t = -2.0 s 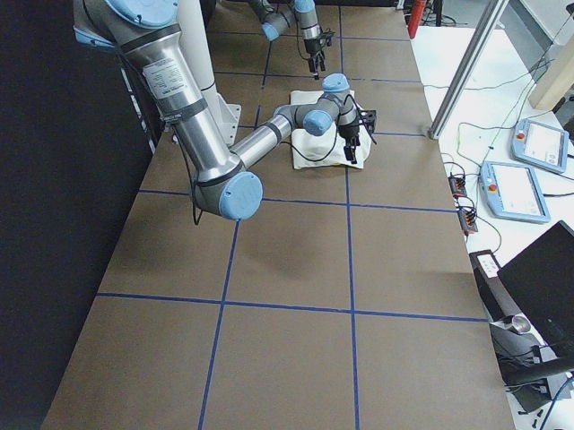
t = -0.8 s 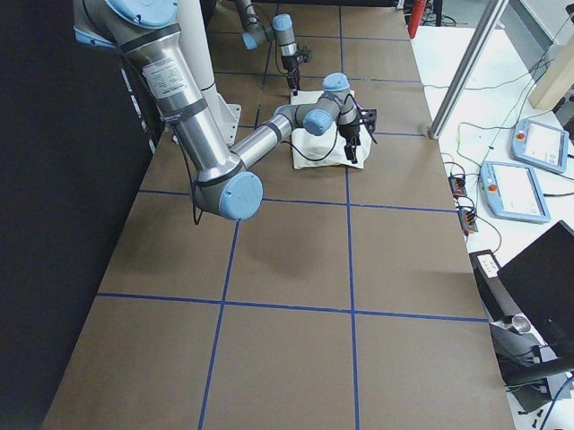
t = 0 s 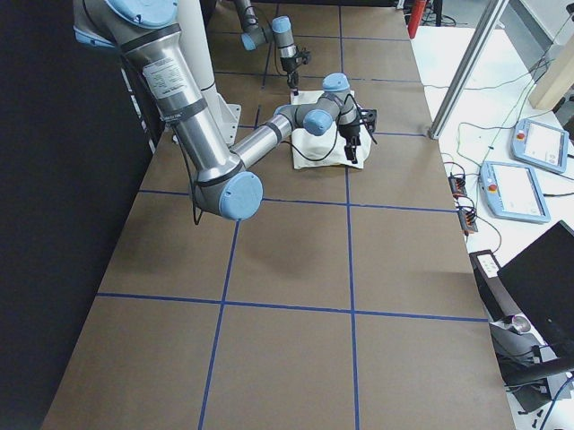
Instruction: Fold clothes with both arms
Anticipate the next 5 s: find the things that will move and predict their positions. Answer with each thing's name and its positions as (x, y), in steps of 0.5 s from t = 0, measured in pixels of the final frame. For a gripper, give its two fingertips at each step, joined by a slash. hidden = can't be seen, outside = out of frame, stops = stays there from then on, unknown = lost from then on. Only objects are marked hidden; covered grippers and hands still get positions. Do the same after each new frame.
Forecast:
cream white shirt: (328, 128) (333, 124) (343, 120) (360, 117) stops
robot's left gripper: (297, 96)/(297, 97) (308, 89)/(308, 89) (352, 80)/(352, 81) (389, 85)/(388, 85) (398, 70)/(396, 78) (392, 60)/(387, 71) stops
robot's right gripper: (358, 147)/(355, 163) (359, 146)/(355, 162) (360, 144)/(356, 161) (361, 142)/(358, 159) (361, 135)/(357, 152) (362, 126)/(357, 140) (359, 128)/(355, 138) (350, 135)/(347, 144) (346, 142)/(343, 149) (344, 142)/(341, 148) (341, 142)/(341, 142)

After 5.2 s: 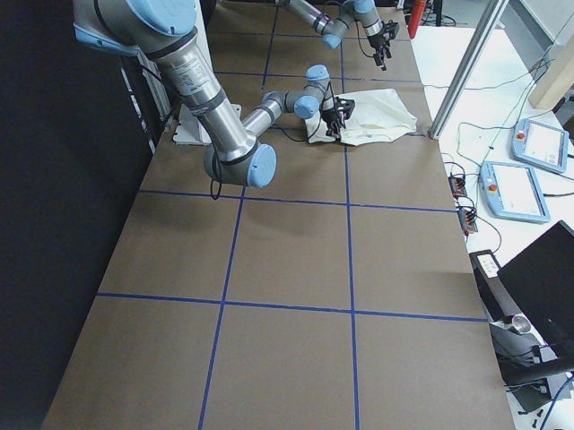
cream white shirt: (362, 117) (354, 122) (346, 127) (342, 129) stops
robot's left gripper: (390, 60)/(385, 72) (390, 60)/(385, 72) (389, 61)/(384, 72) (363, 73)/(359, 81) (325, 80)/(324, 83) (304, 95)/(306, 97) (298, 100)/(301, 102) (294, 102)/(297, 104) (292, 102)/(295, 104) stops
robot's right gripper: (339, 140)/(338, 141) (315, 144)/(315, 145) (309, 138)/(307, 146) (301, 123)/(296, 140) (299, 113)/(292, 132) stops

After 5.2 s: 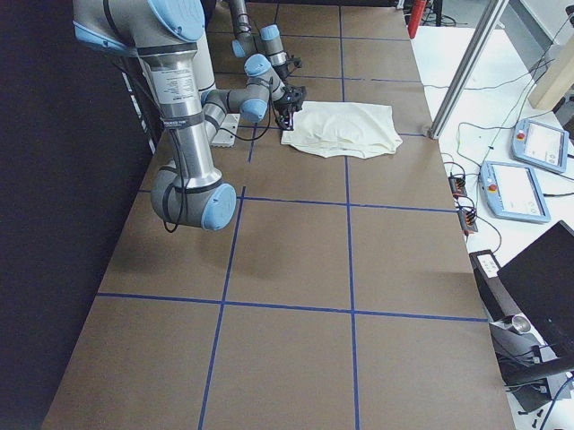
robot's left gripper: (290, 105)/(291, 106) (290, 106)/(291, 106) (290, 105)/(290, 105) (290, 105)/(290, 105) (290, 104)/(290, 104) (290, 104)/(290, 105) (290, 104)/(290, 104) (290, 104)/(290, 104) (290, 104)/(290, 104) (290, 103)/(290, 103) (284, 88)/(284, 88)
robot's right gripper: (300, 111)/(293, 130) (300, 111)/(293, 130) (300, 119)/(292, 136) (301, 128)/(292, 143) (304, 132)/(296, 146) (302, 136)/(294, 149) (299, 137)/(292, 149) (297, 138)/(292, 147) (295, 142)/(294, 143) (296, 138)/(295, 138) (291, 125)/(291, 126)

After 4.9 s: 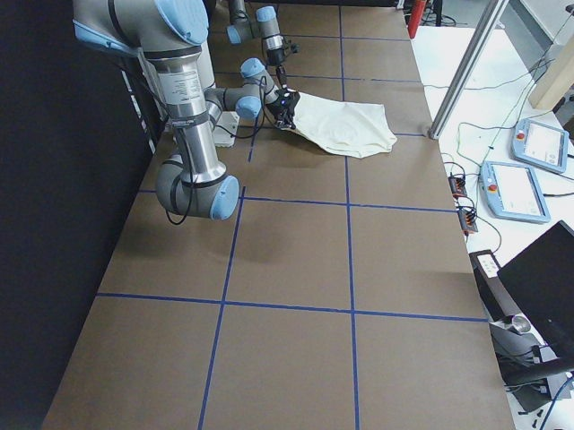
cream white shirt: (338, 125) (326, 123) (314, 122) (302, 120) (304, 122) (307, 124) (308, 125) stops
robot's left gripper: (286, 94)/(286, 94) (272, 63)/(272, 63) (272, 66)/(272, 66) (295, 77)/(295, 77) (309, 85)/(309, 86) (316, 94)/(316, 94) (318, 99)/(318, 100) (319, 100)/(319, 100) (322, 92)/(323, 98) (328, 82)/(327, 91) (328, 82)/(327, 91)
robot's right gripper: (294, 128)/(294, 129) (272, 111)/(272, 111) (278, 110)/(278, 110) (303, 120)/(302, 120) (315, 135)/(314, 135) (318, 139)/(318, 139) (320, 141)/(320, 142) (321, 144)/(321, 145) (325, 136)/(321, 144) (319, 118)/(314, 133) (314, 130)/(311, 144)

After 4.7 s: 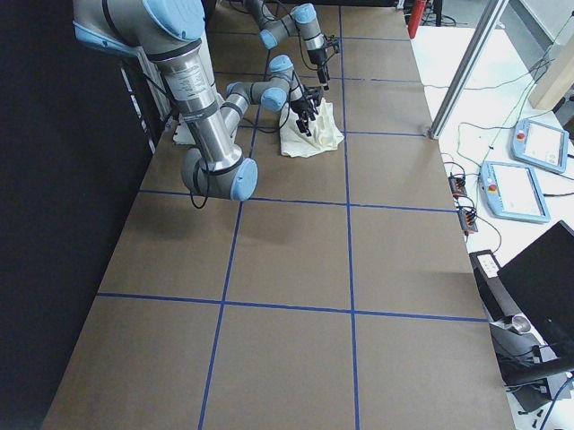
robot's left gripper: (328, 82)/(327, 91) (328, 82)/(327, 91) (328, 82)/(327, 91) (328, 83)/(327, 91) (328, 83)/(327, 91) (328, 83)/(327, 91) (328, 83)/(327, 91) (328, 83)/(327, 91) (328, 83)/(327, 91) (327, 84)/(325, 92) (314, 93)/(308, 98)
robot's right gripper: (314, 122)/(310, 136) (318, 135)/(315, 148) (339, 141)/(335, 154) (346, 126)/(342, 140) (337, 129)/(333, 139) (329, 135)/(325, 144) (322, 136)/(320, 140) (321, 140)/(321, 140) (333, 143)/(333, 143) (340, 137)/(338, 141) (350, 119)/(347, 133)

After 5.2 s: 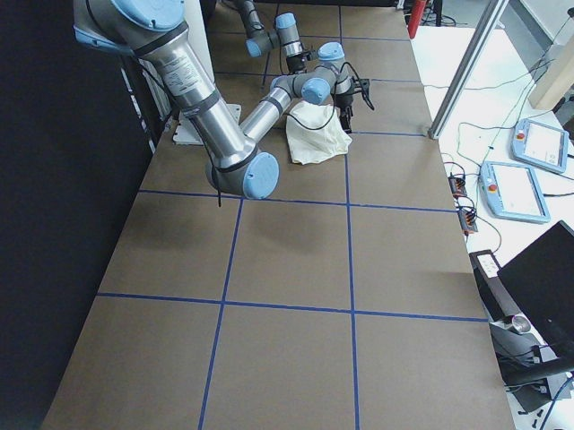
robot's left gripper: (310, 96)/(301, 100) (305, 102)/(293, 106) (300, 109)/(287, 113) (295, 112)/(281, 115) (285, 114)/(270, 114) (283, 110)/(268, 108) (297, 97)/(283, 94) (294, 100)/(287, 96) (290, 107)/(286, 103) (287, 115)/(284, 112) (287, 115)/(284, 112)

